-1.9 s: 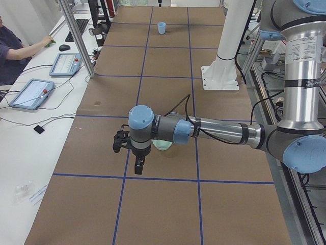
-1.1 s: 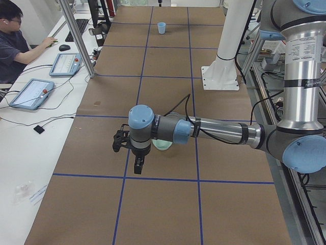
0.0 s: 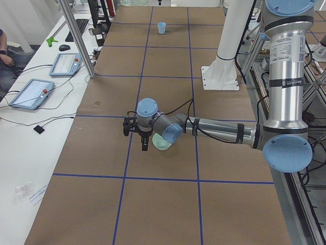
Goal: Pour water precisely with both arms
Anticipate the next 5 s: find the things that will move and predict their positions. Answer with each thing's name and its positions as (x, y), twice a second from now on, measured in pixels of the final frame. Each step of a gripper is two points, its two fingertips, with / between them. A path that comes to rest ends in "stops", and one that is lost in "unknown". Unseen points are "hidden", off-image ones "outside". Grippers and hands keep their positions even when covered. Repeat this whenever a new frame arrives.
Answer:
pale green bowl: (162, 141) (162, 141) (162, 141) (162, 141) (162, 141) (162, 141) hidden hidden (145, 81) (147, 76) (150, 73)
robot's left gripper: (144, 149)/(144, 134) (151, 152)/(151, 137) (156, 151)/(157, 138) (161, 154)/(161, 141) (162, 153)/(162, 145) (162, 150)/(162, 148) (165, 144)/(165, 144) (160, 130)/(160, 130) (147, 100)/(147, 100) (149, 79)/(149, 78) (153, 78)/(153, 78)

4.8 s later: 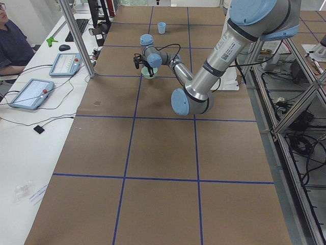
robot's left gripper: (152, 77)/(152, 77) (154, 78)/(154, 78) (156, 80)/(154, 74) (148, 73)/(146, 64) (146, 74)/(143, 64) (147, 77)/(144, 67) (147, 79)/(145, 70) (148, 80)/(145, 71) stops
robot's right gripper: (159, 6)/(160, 2) (159, 6)/(160, 2) (159, 6)/(159, 2) (159, 5)/(159, 1) (163, 7)/(163, 2) (169, 10)/(169, 5) (170, 18)/(172, 13) (170, 26)/(173, 21) (168, 27)/(171, 21) (167, 28)/(170, 22) (166, 29)/(168, 23)

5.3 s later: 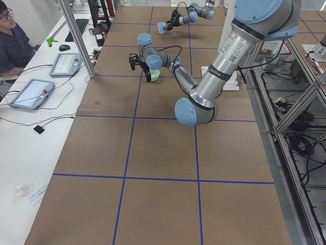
robot's right gripper: (165, 31)/(167, 24) (164, 32)/(167, 26) (164, 33)/(167, 27) (164, 33)/(167, 27) (164, 33)/(166, 26) (162, 32)/(165, 26) (162, 31)/(164, 25) (161, 30)/(164, 24) (159, 32)/(162, 26) stops

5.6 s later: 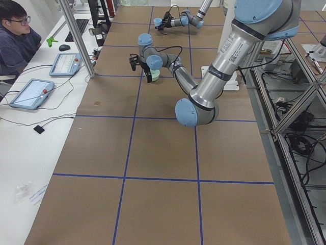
light blue cup: (158, 23) (153, 22) (149, 24) (145, 29) (148, 36) (152, 43) (157, 51) hidden hidden hidden hidden
robot's left gripper: (149, 83)/(146, 73) (149, 82)/(146, 72) (150, 82)/(147, 73) (149, 82)/(146, 73) (147, 81)/(144, 71) (143, 87)/(143, 77) (141, 94)/(142, 84) (140, 96)/(141, 86) (140, 96)/(141, 86) stops
robot's right gripper: (156, 28)/(158, 23) (152, 27)/(153, 22) (147, 32)/(148, 28) (145, 37)/(144, 34) (149, 45)/(147, 41) (154, 52)/(151, 49) (162, 60)/(157, 56) (164, 64)/(160, 60) (163, 66)/(158, 62) (164, 68)/(159, 63) (165, 69)/(160, 65)

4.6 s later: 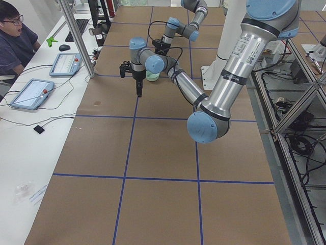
robot's right gripper: (164, 68)/(159, 63) (166, 70)/(161, 66) (167, 70)/(162, 66) (166, 69)/(162, 65) (167, 69)/(162, 65) (166, 68)/(161, 64) (162, 64)/(158, 60) (152, 56)/(148, 52) (143, 40)/(143, 36) (144, 25)/(146, 21) (147, 22)/(151, 18)

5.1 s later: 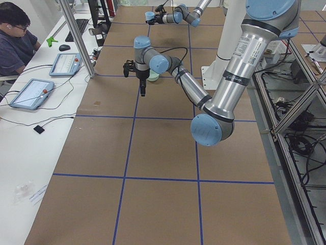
light blue cup: (150, 17) (153, 20) (156, 23) (157, 26) (157, 28) (159, 28) (161, 27) (164, 27) stops
robot's right gripper: (148, 23)/(151, 19) (151, 30)/(155, 26) (154, 30)/(158, 26) (156, 30)/(159, 26) (155, 33)/(158, 29) (156, 32)/(159, 28) (160, 31)/(163, 28) (162, 31)/(165, 27) stops

